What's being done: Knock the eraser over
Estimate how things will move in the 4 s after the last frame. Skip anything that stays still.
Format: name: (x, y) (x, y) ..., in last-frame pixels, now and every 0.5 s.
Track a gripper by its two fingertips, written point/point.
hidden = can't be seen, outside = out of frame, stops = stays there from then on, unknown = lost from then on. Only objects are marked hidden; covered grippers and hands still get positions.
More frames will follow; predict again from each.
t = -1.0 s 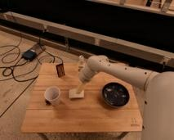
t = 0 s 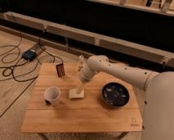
robot's right gripper: (76, 94)/(76, 79) (76, 94)/(76, 79) (76, 94)/(76, 79) (76, 94)/(76, 79) (73, 90)/(69, 76) (69, 86)/(63, 73) (65, 84)/(59, 72) (62, 82)/(55, 70) (62, 81)/(56, 69)

